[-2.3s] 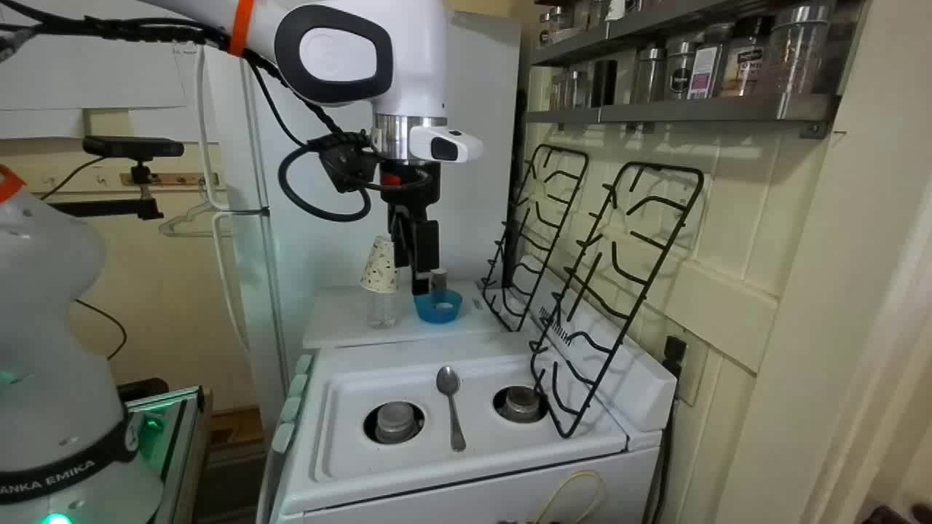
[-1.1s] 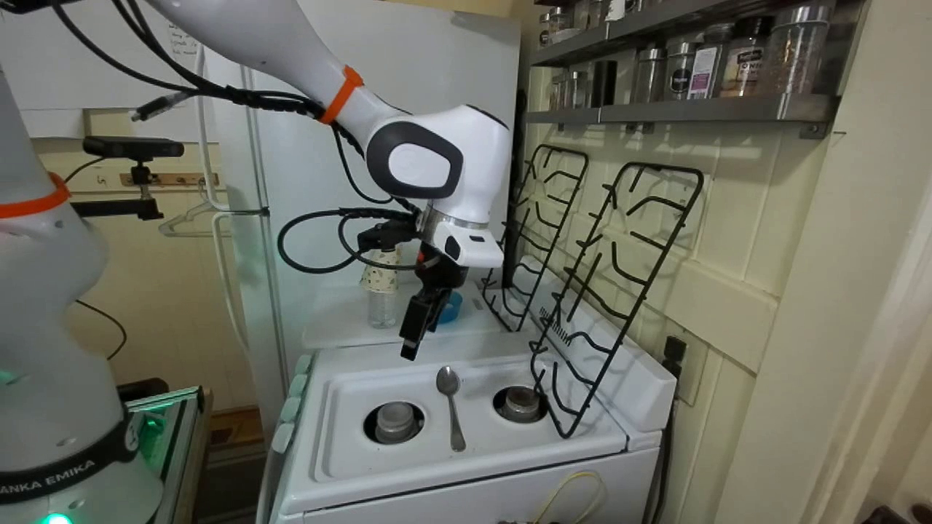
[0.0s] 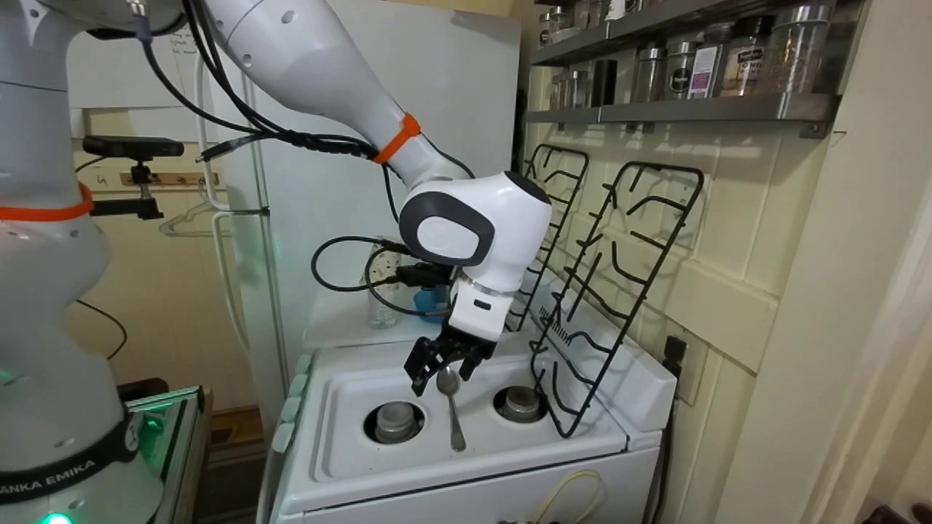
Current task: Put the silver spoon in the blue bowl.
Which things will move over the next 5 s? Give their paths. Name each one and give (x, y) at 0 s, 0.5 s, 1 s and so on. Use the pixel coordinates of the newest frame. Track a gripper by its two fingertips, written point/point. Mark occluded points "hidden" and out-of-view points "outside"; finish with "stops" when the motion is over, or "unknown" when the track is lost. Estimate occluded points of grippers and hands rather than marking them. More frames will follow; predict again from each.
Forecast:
silver spoon: (451, 405) (451, 405) (451, 405) (451, 405) (451, 405) (451, 405) (456, 406) (465, 405) (480, 366) (494, 308) (488, 293)
gripper: (417, 394)/(460, 380) (420, 391)/(466, 386) (428, 421)/(478, 416) (434, 410)/(481, 404) (432, 403)/(479, 395) (436, 398)/(478, 392) (449, 407)/(475, 404) (462, 407)/(467, 407) (484, 373)/(488, 372) (487, 304)/(490, 302) (486, 299)/(488, 297)

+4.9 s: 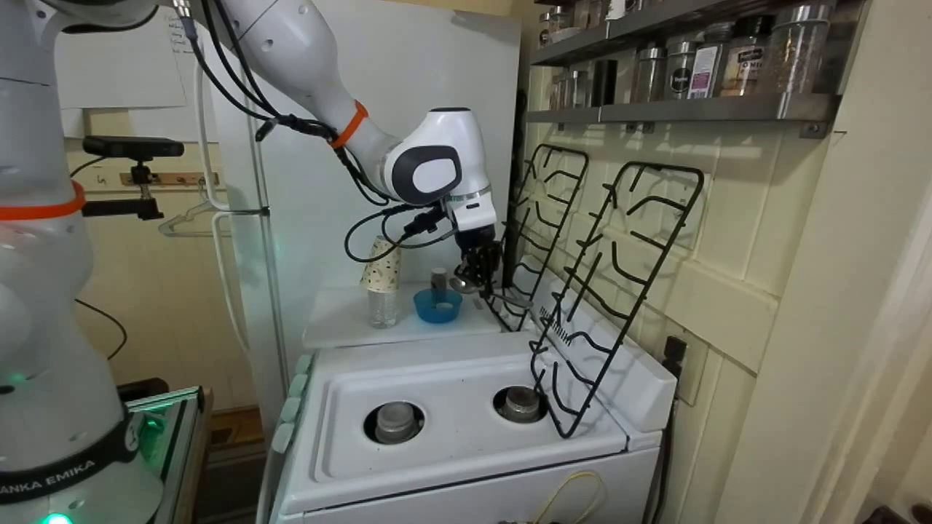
silver spoon: (488, 294) (485, 284) (478, 271) (466, 277) (457, 284) (458, 285) (457, 283) stops
gripper: (486, 298)/(488, 296) (487, 288)/(489, 286) (480, 273)/(481, 271) (467, 280)/(467, 278) (461, 288)/(461, 287) (463, 289)/(464, 287) (461, 286)/(462, 284) (459, 285)/(459, 283) (456, 292)/(457, 291) (460, 283)/(461, 282) (464, 278)/(466, 277)

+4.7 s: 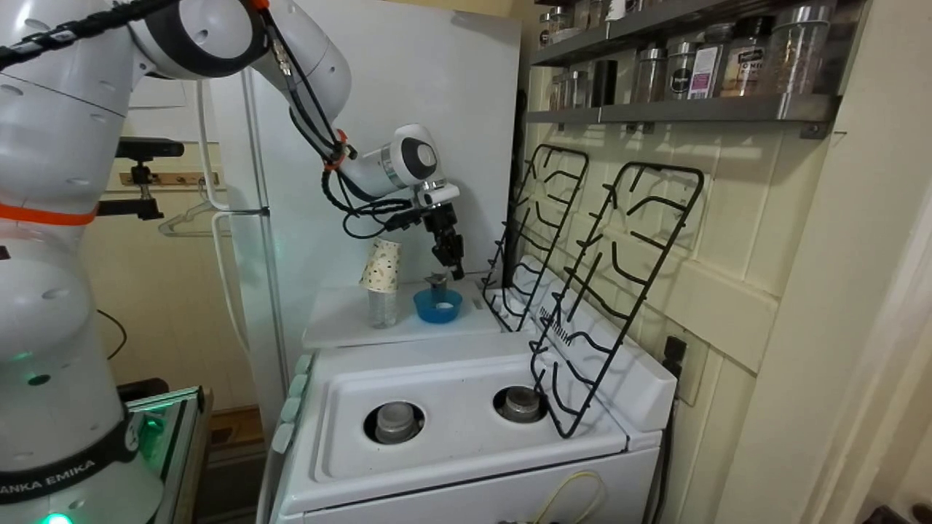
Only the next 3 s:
silver spoon: (456, 275) (459, 276) (458, 279) (456, 281) (465, 291) (478, 304) (492, 317)
gripper: (460, 279)/(462, 278) (465, 279)/(467, 278) (464, 281)/(466, 280) (461, 286)/(463, 285) (457, 285)/(465, 281) (456, 279)/(469, 270) (470, 264)/(475, 248)

